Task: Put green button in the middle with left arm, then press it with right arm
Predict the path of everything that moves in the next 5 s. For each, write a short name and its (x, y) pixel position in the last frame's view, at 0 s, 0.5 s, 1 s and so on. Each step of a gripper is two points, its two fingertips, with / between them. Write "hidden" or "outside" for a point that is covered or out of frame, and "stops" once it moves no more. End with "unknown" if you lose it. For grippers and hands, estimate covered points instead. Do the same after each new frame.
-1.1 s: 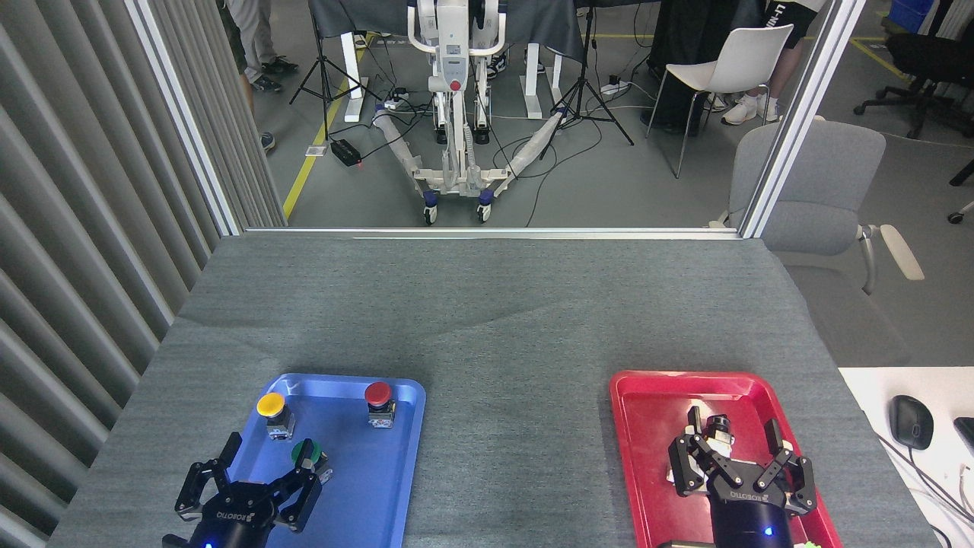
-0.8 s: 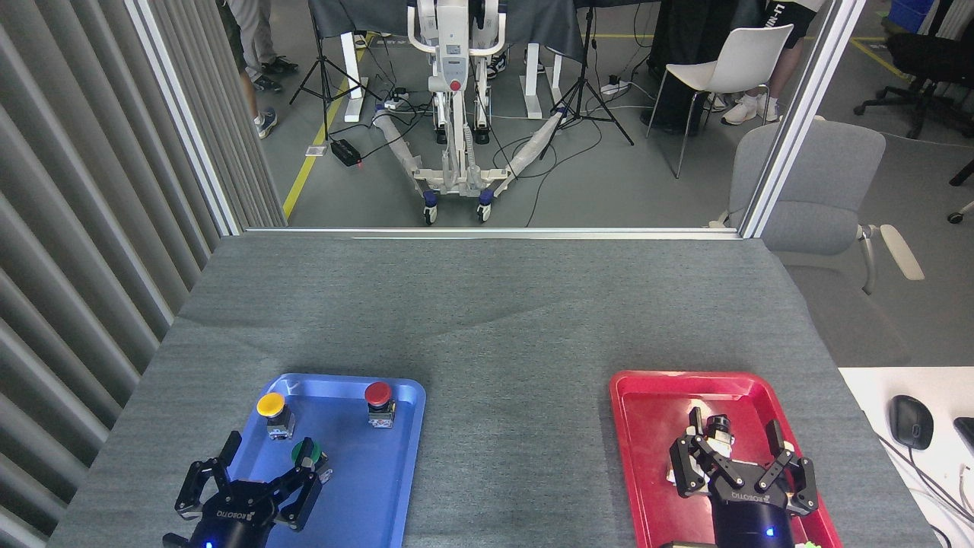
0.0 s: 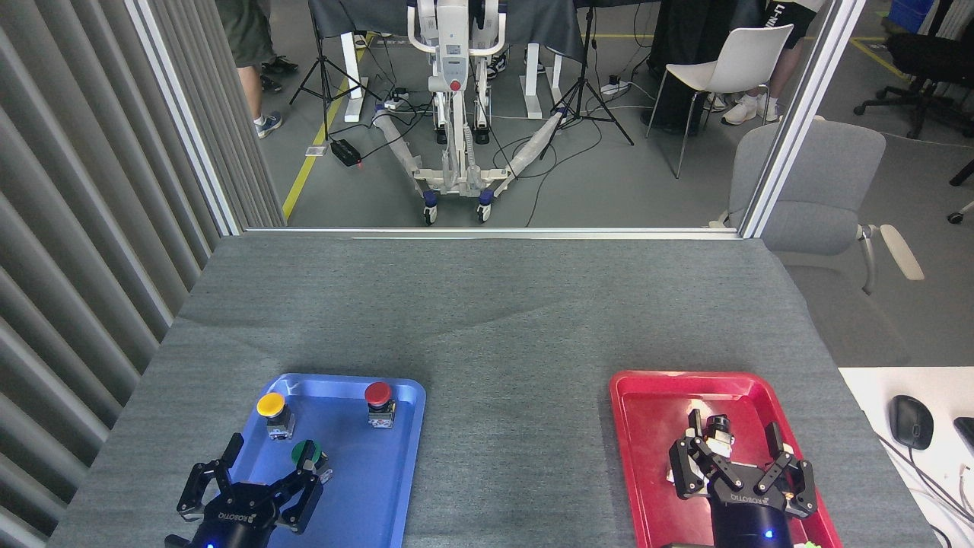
green push button: (312, 464) (312, 464) (312, 464) (312, 464) (312, 464) (312, 464) (312, 464) (312, 463) (333, 443) (447, 435) (521, 453)
robot's left gripper: (240, 430)/(306, 436) (241, 434)/(307, 440) (243, 435)/(309, 441) (244, 435)/(309, 442) (244, 437)/(309, 444) (271, 453)/(330, 465) (274, 459)/(329, 471) (291, 450)/(317, 455) (327, 437)/(327, 437) (483, 408)/(483, 408) (531, 442)/(532, 443)

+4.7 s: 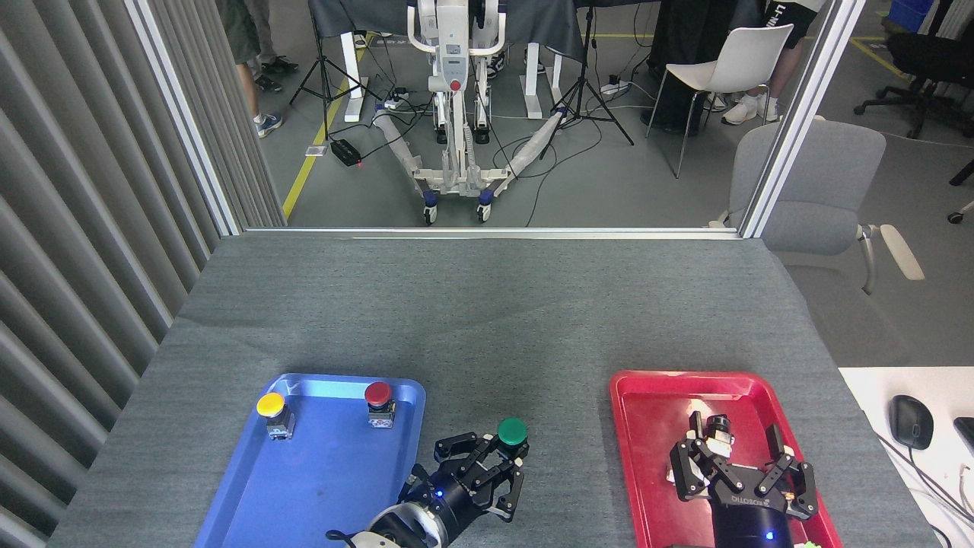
green push button: (511, 443) (527, 460) stops
robot's left gripper: (519, 433)/(519, 433) (526, 444)/(542, 456) (514, 432)/(561, 471) (385, 427)/(445, 452) (272, 450)/(336, 454) stops
robot's right gripper: (769, 423)/(697, 413) (767, 424)/(695, 414) (766, 427)/(694, 417) (764, 428)/(693, 417) (677, 413)/(668, 413) (585, 431)/(585, 431) (544, 441)/(544, 441) (536, 456)/(536, 456) (586, 428)/(537, 436) (690, 437)/(625, 439) (722, 450)/(655, 452)

